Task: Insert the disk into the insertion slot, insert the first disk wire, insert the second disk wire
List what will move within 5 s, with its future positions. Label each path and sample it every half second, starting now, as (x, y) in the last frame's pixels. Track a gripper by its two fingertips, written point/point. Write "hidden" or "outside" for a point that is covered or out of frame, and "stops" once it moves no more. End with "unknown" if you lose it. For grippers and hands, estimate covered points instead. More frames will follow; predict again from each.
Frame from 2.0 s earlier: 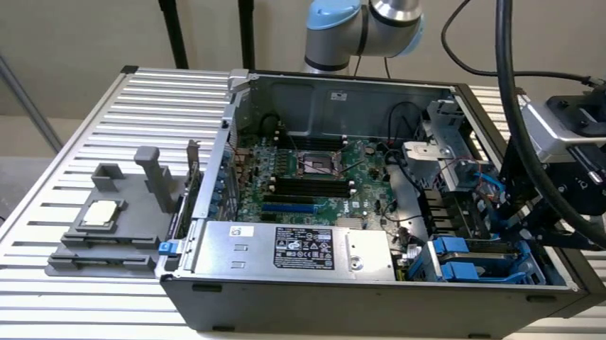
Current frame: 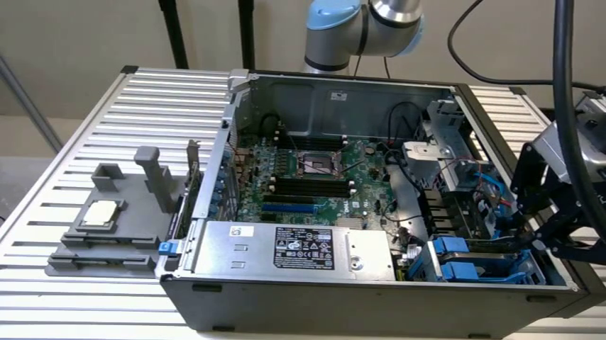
gripper: (509, 226)/(520, 244) (509, 226)/(520, 244) (509, 224)/(520, 243) (510, 225)/(516, 236) (511, 227)/(514, 233) (508, 228)/(511, 233) (495, 227)/(498, 233) (486, 228)/(490, 234) (489, 231)/(492, 237) (491, 233)/(493, 239) (492, 235)/(495, 241)

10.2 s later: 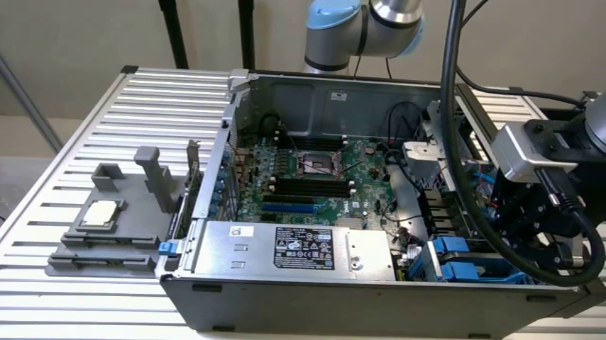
gripper: (489, 237)/(491, 243) (490, 235)/(493, 242) (491, 229)/(496, 241) (486, 230)/(491, 242) (486, 229)/(491, 242) (486, 230)/(491, 242) (486, 229)/(491, 242) (496, 220)/(501, 232) (507, 208)/(513, 221) (508, 206)/(514, 219) (503, 210)/(508, 223)

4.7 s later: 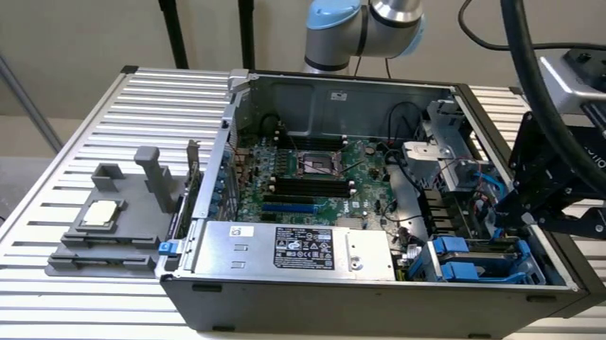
gripper: (506, 207)/(512, 221) (501, 211)/(506, 223) (497, 208)/(503, 220) (494, 204)/(502, 223) (491, 202)/(499, 221) (493, 205)/(502, 223) (495, 208)/(505, 226) (498, 214)/(504, 225) (499, 217)/(502, 222) (494, 221)/(497, 226) (490, 223)/(493, 228)

